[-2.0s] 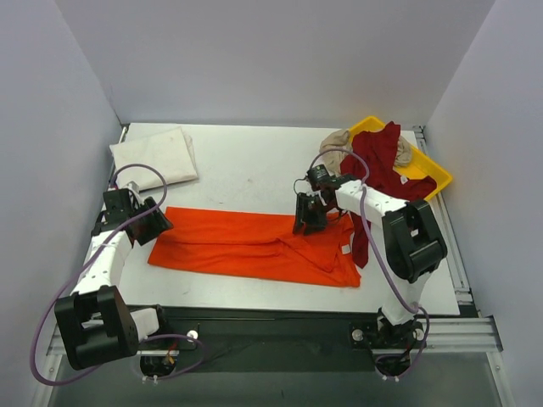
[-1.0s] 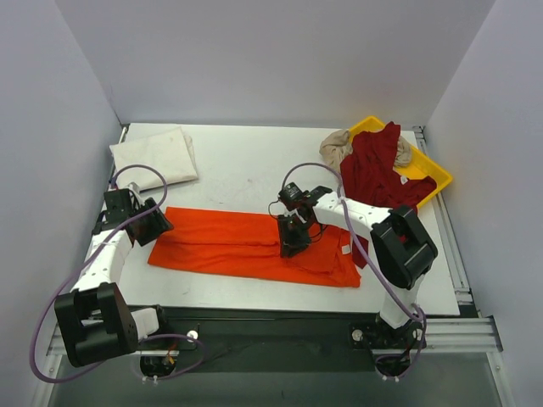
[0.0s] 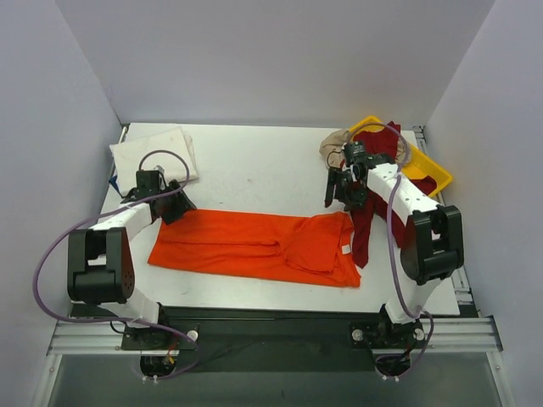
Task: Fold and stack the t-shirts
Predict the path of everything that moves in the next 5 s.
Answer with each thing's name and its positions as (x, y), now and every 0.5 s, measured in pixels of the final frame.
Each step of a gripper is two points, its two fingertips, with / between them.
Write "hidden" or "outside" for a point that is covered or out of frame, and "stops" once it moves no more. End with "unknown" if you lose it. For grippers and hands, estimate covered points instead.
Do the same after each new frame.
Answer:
orange t-shirt: (259, 247) (257, 247) (255, 246) (253, 243) (252, 242) (252, 242) (251, 240) (249, 235) (248, 230) stops
robot's left gripper: (183, 215)/(195, 207) (181, 219)/(192, 210) (177, 219)/(188, 209) (171, 221)/(183, 210) (163, 218)/(178, 206) (209, 219)/(226, 213) (212, 227)/(228, 220) (201, 233)/(219, 227) (199, 233)/(218, 225) (199, 235)/(218, 228) (202, 237)/(220, 229)
robot's right gripper: (326, 206)/(344, 210) (332, 224)/(344, 226) (339, 226)/(345, 227) (340, 221)/(343, 222) (334, 210)/(348, 215) (320, 202)/(335, 206) (308, 217)/(322, 220) (296, 195)/(309, 199) (293, 186)/(307, 191) (308, 204)/(324, 208) (313, 220)/(328, 224)

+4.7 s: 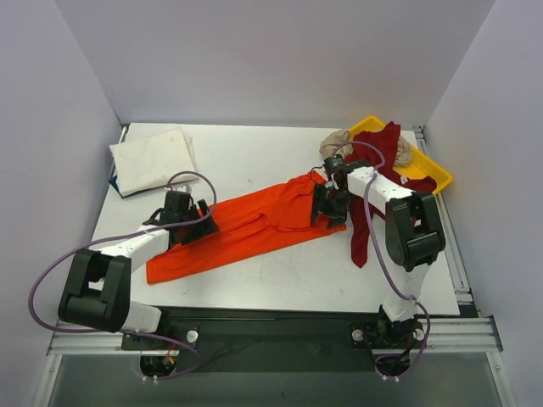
orange t-shirt: (247, 228) (247, 226) (246, 226) (246, 226) (247, 225) (251, 221) (256, 217) (257, 219) (258, 219) (267, 216) (272, 216)
robot's left gripper: (199, 236)/(218, 228) (207, 239)/(225, 232) (213, 251)/(229, 243) (209, 253)/(226, 244) (213, 255)/(230, 246) (227, 248)/(243, 238) (240, 248)/(257, 238) (226, 249)/(244, 238) (229, 266)/(248, 255) (249, 265)/(267, 254) (261, 263)/(280, 255)
robot's right gripper: (312, 223)/(328, 227) (312, 207)/(327, 212) (304, 182)/(318, 188) (304, 177)/(319, 183) (301, 193)/(315, 199) (300, 178)/(313, 184) (307, 173)/(321, 180) (310, 168)/(324, 174) (291, 202)/(306, 207) (294, 205)/(308, 211) (304, 195)/(317, 201)

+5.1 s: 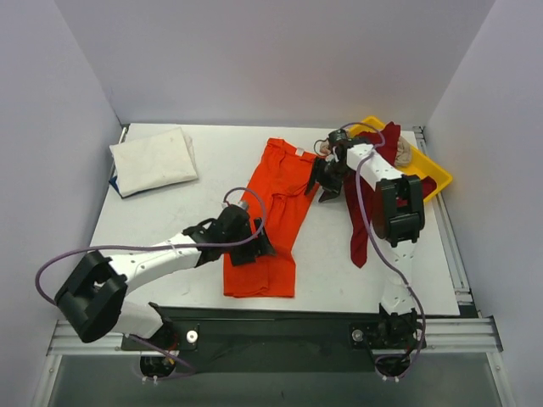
orange t-shirt: (272, 216) (272, 217) (272, 217) (272, 217) (272, 217) (272, 219) (272, 224) (275, 228) (278, 221) (279, 213) (280, 208)
robot's left gripper: (255, 260)/(275, 253) (216, 276)/(238, 268) (220, 293)/(240, 285) (222, 294)/(240, 286) (227, 295)/(237, 290) (230, 294)/(230, 294) (229, 289)/(229, 289) (229, 294)/(229, 294) (240, 261)/(240, 261) (252, 228)/(252, 228) (257, 210)/(257, 210)
robot's right gripper: (305, 194)/(319, 200) (294, 255)/(308, 257) (290, 286)/(302, 286) (286, 293)/(294, 294) (286, 294)/(291, 294) (287, 297)/(290, 297) (288, 303)/(292, 303) (293, 314)/(296, 314) (296, 272)/(300, 273) (305, 239)/(309, 240) (309, 215)/(313, 216)

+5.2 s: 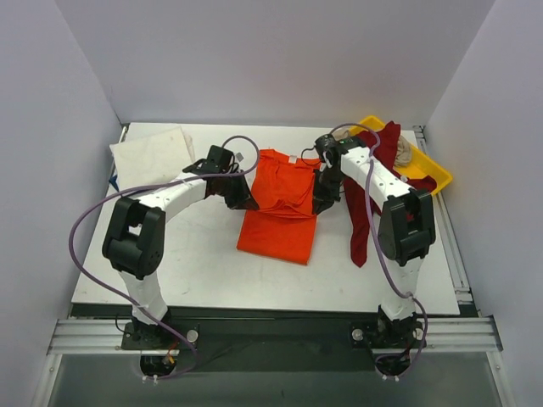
orange t-shirt: (281, 207) (282, 205) (282, 205) (282, 205) (282, 205) (282, 207) (285, 215) (284, 218) stops
robot's left gripper: (258, 208)/(258, 208) (257, 205)/(257, 205) (248, 196)/(263, 193) (272, 234)/(284, 235) (280, 243)/(291, 247) (283, 247)/(294, 251) (289, 254)/(300, 260) (284, 249)/(299, 256) (238, 243)/(252, 243) (235, 262)/(248, 260) (235, 265)/(247, 263)
robot's right gripper: (313, 213)/(316, 214) (312, 207)/(316, 207) (300, 191)/(316, 194) (280, 208)/(296, 210) (274, 216)/(289, 218) (277, 218)/(292, 220) (283, 181)/(298, 185) (305, 183)/(320, 189) (307, 253)/(322, 258) (307, 271)/(318, 276) (309, 274)/(317, 277)

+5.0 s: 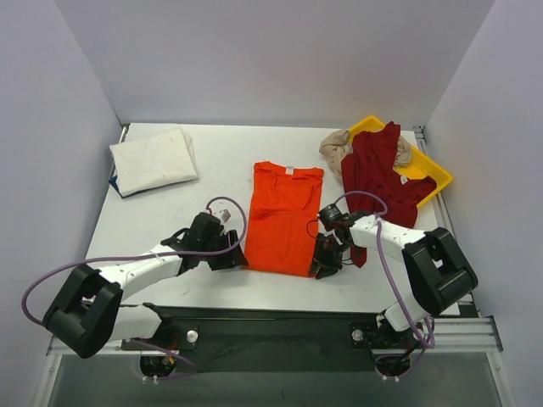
orange t-shirt: (283, 220) (283, 220) (283, 220) (280, 226) (281, 242) (282, 246) (285, 239) (286, 234) stops
robot's left gripper: (235, 265)/(247, 263) (239, 266)/(250, 264) (248, 266)/(248, 266) (241, 270)/(241, 270) (239, 278)/(239, 278) (241, 260)/(241, 260) (246, 235)/(246, 235) (245, 221)/(245, 221) (242, 223)/(242, 223) (232, 216)/(245, 209) (236, 237)/(248, 230)
robot's right gripper: (309, 274)/(317, 277) (310, 275)/(316, 277) (311, 275)/(314, 277) (316, 274)/(319, 276) (322, 284)/(326, 285) (329, 255)/(333, 257) (328, 221)/(332, 222) (319, 199)/(322, 200) (312, 198)/(315, 199) (304, 188)/(322, 191) (295, 202)/(314, 203)

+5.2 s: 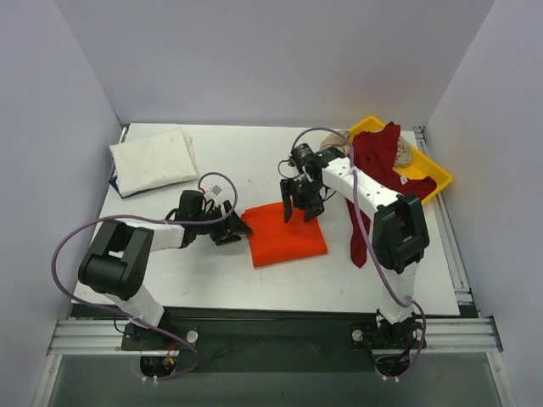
orange t-shirt: (284, 231) (284, 231) (285, 231) (286, 231) (285, 231) (274, 230) (242, 210) (217, 186) (197, 158) (175, 147) (166, 142)
robot's left gripper: (240, 237)/(251, 230) (246, 235)/(255, 228) (251, 237)/(261, 231) (253, 234)/(263, 228) (259, 230)/(266, 226) (251, 226)/(252, 226) (218, 198)/(219, 198) (202, 167)/(203, 167) (189, 136)/(189, 136) (163, 129)/(163, 129) (151, 125)/(152, 125)
robot's right gripper: (287, 220)/(305, 220) (284, 231)/(303, 232) (285, 233)/(303, 234) (283, 236)/(301, 237) (282, 238)/(300, 238) (282, 237)/(300, 238) (294, 238)/(312, 240) (298, 242)/(317, 244) (299, 244)/(318, 246) (298, 247)/(317, 248) (298, 250)/(317, 252)

